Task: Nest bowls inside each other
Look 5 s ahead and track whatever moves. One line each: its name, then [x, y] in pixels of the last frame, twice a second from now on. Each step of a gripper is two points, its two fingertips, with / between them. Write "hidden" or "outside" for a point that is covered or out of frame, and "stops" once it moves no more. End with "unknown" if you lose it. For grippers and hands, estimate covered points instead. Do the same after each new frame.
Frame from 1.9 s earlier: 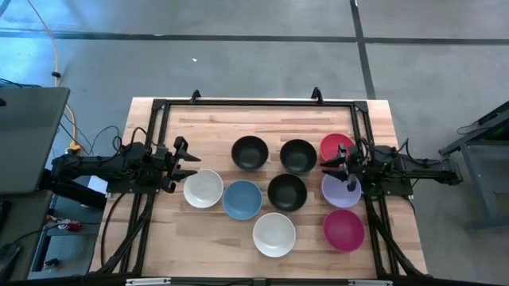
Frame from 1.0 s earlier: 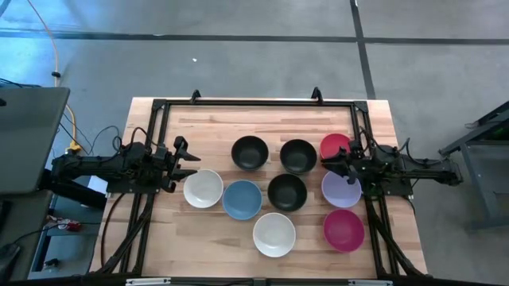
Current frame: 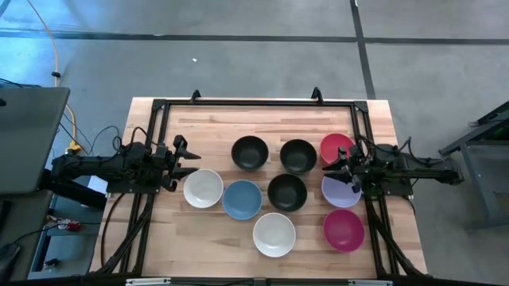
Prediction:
robot's left gripper: [201, 158]/[199, 169] [206, 157]/[205, 167] [214, 158]/[213, 169] [222, 154]/[221, 165] stops
robot's right gripper: [324, 174]/[322, 169] [315, 169]/[314, 163] [316, 150]/[317, 143] [335, 139]/[338, 133] [347, 134]/[351, 129] [351, 136]/[356, 133] [350, 138]/[356, 135] [345, 138]/[350, 135] [342, 138]/[347, 135] [341, 139]/[343, 137] [341, 137]/[341, 137]

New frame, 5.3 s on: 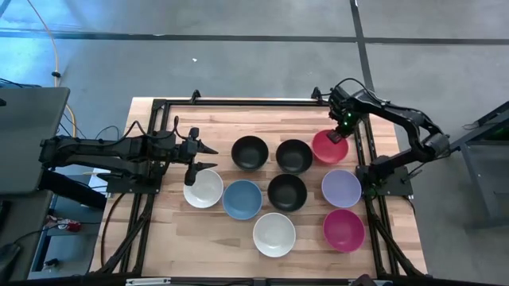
red bowl: [330, 147] [333, 142] [321, 149] [307, 160] [299, 173] [291, 185] [287, 193] stops
robot's left gripper: [219, 154]/[218, 164] [219, 154]/[218, 164] [218, 154]/[218, 165] [218, 154]/[218, 165] [218, 154]/[218, 165] [217, 155]/[217, 166] [217, 156]/[216, 166] [216, 157]/[216, 167] [216, 154]/[216, 164] [216, 152]/[216, 163] [214, 135]/[218, 144]
robot's right gripper: [342, 137]/[342, 137] [346, 131]/[346, 131] [336, 133]/[336, 133] [319, 148]/[319, 148] [303, 169]/[303, 169] [294, 175]/[294, 175] [295, 177]/[295, 177] [294, 179]/[295, 177] [295, 167]/[297, 161] [302, 146]/[305, 141] [302, 141]/[305, 136]

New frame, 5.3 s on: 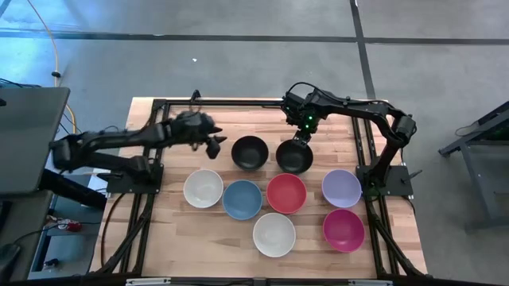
black bowl: [294, 156] [294, 156] [295, 156] [301, 156] [305, 155] [302, 158] [296, 165] [289, 183] [285, 186] [285, 186] [286, 191]
robot's left gripper: [223, 130]/[227, 137] [236, 130]/[239, 139] [232, 131]/[235, 139] [232, 130]/[235, 139] [228, 129]/[231, 136] [232, 133]/[235, 140] [233, 140]/[236, 146] stops
robot's right gripper: [301, 140]/[304, 135] [304, 142]/[306, 137] [304, 149]/[306, 145] [306, 144]/[306, 144] [310, 142]/[310, 142] [311, 141]/[311, 141] [303, 154]/[303, 154] [294, 169]/[294, 169] [292, 170]/[292, 170] [292, 172]/[292, 172] [298, 176]/[298, 176]

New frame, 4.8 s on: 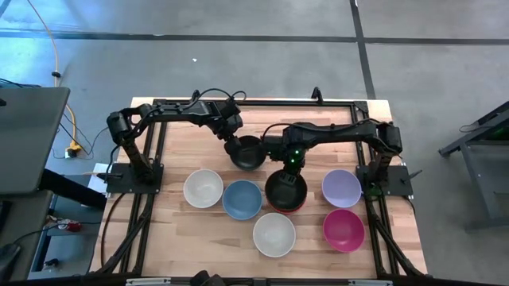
black bowl: [248, 153] [248, 153] [247, 153] [247, 153] [247, 152] [244, 149] [247, 150] [260, 157] [272, 163] [278, 170] [282, 176]
robot's left gripper: [235, 139]/[238, 145] [235, 138]/[238, 145] [234, 137]/[237, 144] [234, 137]/[237, 144] [235, 138]/[237, 143] [236, 140]/[236, 140] [242, 128]/[242, 128] [253, 133]/[253, 133] [272, 145]/[272, 145] [280, 153]/[280, 153] [285, 159]/[285, 159]
robot's right gripper: [293, 173]/[293, 173] [293, 177]/[293, 177] [289, 173]/[289, 173] [287, 174]/[289, 169] [284, 163]/[286, 157] [293, 142]/[295, 135] [323, 129]/[325, 125] [337, 118]/[340, 115] [335, 127]/[338, 125] [341, 149]/[344, 145] [348, 164]/[351, 160]

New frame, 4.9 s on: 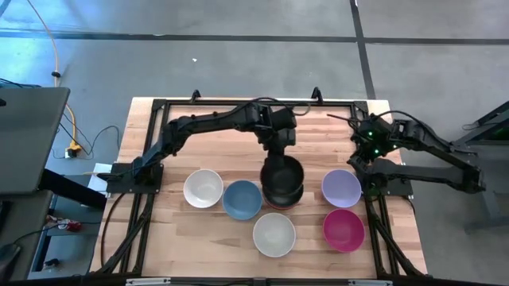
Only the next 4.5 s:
red bowl: [282, 190] [282, 190] [279, 185] [276, 181] [275, 177] stops
black bowl: [282, 188] [282, 188] [279, 183] [276, 179] [275, 175] stops
robot's left gripper: [284, 158]/[284, 158] [286, 163]/[286, 163] [279, 164]/[279, 164] [273, 160]/[273, 160] [273, 154]/[273, 155] [278, 153]/[278, 161] [275, 144]/[274, 154] [259, 128]/[259, 138] [243, 102]/[243, 113] [221, 102]/[220, 115]
robot's right gripper: [347, 163]/[350, 159] [348, 165]/[351, 161] [348, 165]/[351, 161] [349, 167]/[352, 163] [349, 167]/[352, 163] [349, 167]/[352, 163] [353, 169]/[356, 165] [346, 174]/[349, 169] [343, 175]/[345, 170] [337, 172]/[339, 166]

